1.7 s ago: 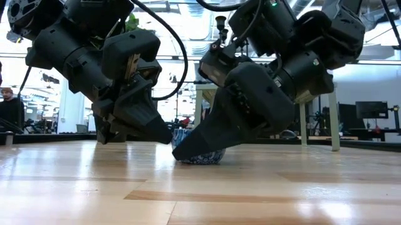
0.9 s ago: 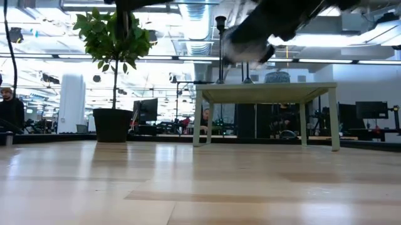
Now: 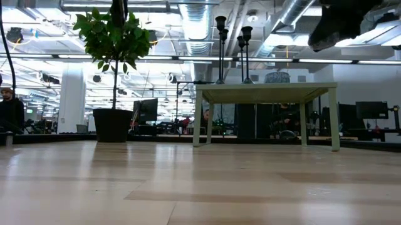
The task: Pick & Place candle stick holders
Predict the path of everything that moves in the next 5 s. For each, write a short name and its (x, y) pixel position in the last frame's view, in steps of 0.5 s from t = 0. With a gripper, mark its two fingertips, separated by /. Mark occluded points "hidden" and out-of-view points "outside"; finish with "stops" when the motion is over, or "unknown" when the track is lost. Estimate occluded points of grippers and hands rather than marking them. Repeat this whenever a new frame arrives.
blue patterned candle holder: (326, 39) (317, 58) (311, 72) (311, 76) stops
left gripper: (163, 0)/(120, 27) (162, 0)/(118, 27) (162, 0)/(118, 27) (162, 0)/(118, 27) (162, 0)/(118, 27) (162, 0)/(118, 27) (156, 0)/(114, 22) outside outside outside (102, 0)/(72, 23)
right gripper: (310, 44)/(332, 44) (302, 62)/(324, 61) (297, 76)/(318, 73) (298, 79)/(318, 76) (297, 80)/(318, 76) (296, 79)/(321, 76) (304, 23)/(329, 29) outside outside (334, 0)/(333, 27) (341, 0)/(340, 22)

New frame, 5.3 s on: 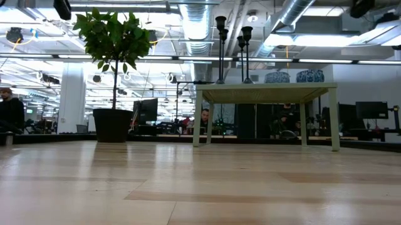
left gripper: (94, 0)/(65, 18) (97, 2)/(68, 45) (99, 21)/(66, 60) (100, 41)/(64, 74) (101, 61)/(63, 89) (94, 47)/(68, 81) (79, 21)/(73, 65) (68, 2)/(75, 54) stops
right gripper: (354, 0)/(354, 16) (333, 7)/(341, 56) (332, 17)/(341, 64) (332, 26)/(341, 71) (332, 36)/(341, 79) (338, 34)/(341, 76) (351, 25)/(341, 68) (360, 19)/(341, 64) stops

